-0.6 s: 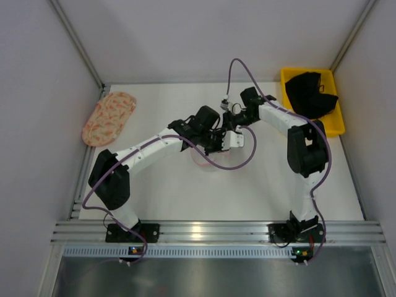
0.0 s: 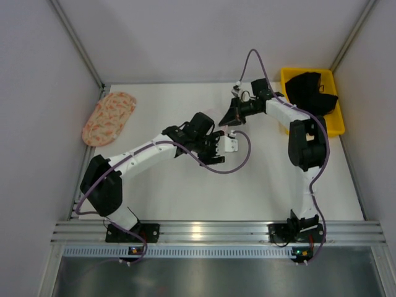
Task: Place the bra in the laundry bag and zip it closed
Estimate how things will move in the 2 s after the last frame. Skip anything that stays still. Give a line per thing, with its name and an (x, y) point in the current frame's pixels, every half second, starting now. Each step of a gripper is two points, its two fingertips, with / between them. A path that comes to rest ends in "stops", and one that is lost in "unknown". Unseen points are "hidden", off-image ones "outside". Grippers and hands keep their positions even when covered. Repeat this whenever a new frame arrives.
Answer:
round mesh laundry bag: (212, 126) (228, 126) (238, 92) (241, 90) (240, 89)
robot's left gripper: (216, 148)/(216, 164) (206, 121)/(215, 139) (180, 98)/(196, 108) (168, 101)/(185, 104) (162, 109)/(180, 111)
robot's right gripper: (219, 126)/(219, 126) (235, 127)/(235, 127) (246, 99)/(247, 100) (247, 93)/(260, 101) (253, 110)/(270, 107)

